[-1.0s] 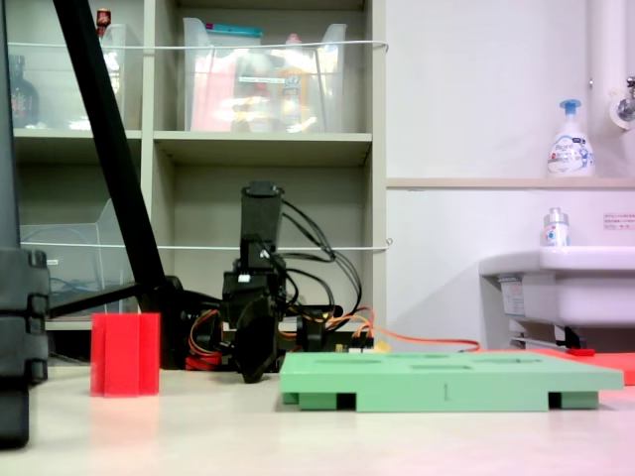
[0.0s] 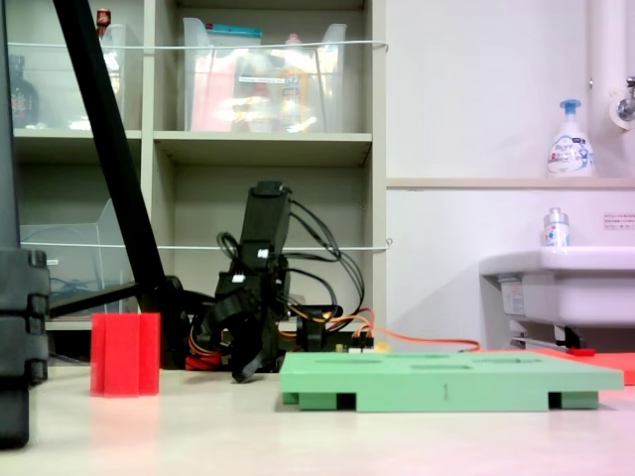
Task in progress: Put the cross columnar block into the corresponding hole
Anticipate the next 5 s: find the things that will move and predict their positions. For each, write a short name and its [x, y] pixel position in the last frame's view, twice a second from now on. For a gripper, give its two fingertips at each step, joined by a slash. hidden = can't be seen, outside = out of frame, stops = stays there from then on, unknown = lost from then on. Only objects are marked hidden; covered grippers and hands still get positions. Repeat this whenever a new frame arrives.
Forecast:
red cross-shaped block: [125, 355] [125, 355] [125, 355] [125, 355] [126, 353] [151, 326] [183, 293] [272, 278] [404, 299] [457, 304] [477, 312]
black robot gripper: [196, 353]/[239, 379] [169, 297]/[231, 319] [123, 240]/[206, 279] [74, 271]/[177, 323] [70, 324]/[167, 358] [105, 307]/[193, 332] [147, 273]/[227, 292] [241, 261]/[317, 272] [368, 287]/[444, 288] [418, 297]/[495, 290] [437, 309]/[514, 300]

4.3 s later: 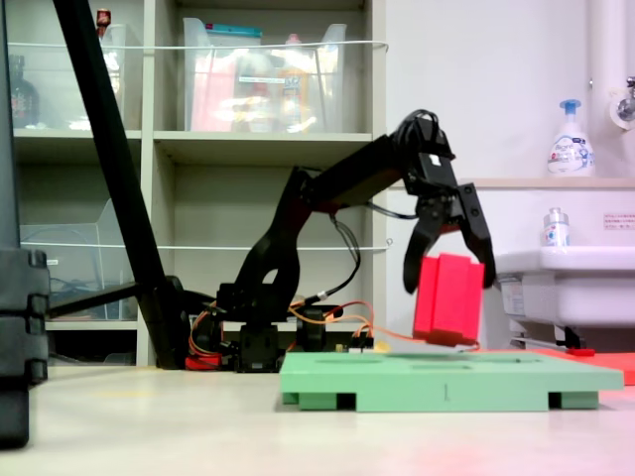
red cross-shaped block: [449, 300] [469, 309] [490, 317] [507, 325] [510, 341] [510, 352] stops
black robot gripper: [410, 292]/[487, 287] [429, 304]/[506, 296] [449, 317]/[525, 306] [466, 328]/[542, 314] [469, 337]/[546, 323] [466, 345]/[548, 332] [440, 265]/[498, 258] [401, 127]/[411, 130] [196, 220]/[237, 280] [253, 380]/[260, 381] [253, 380]/[260, 381]

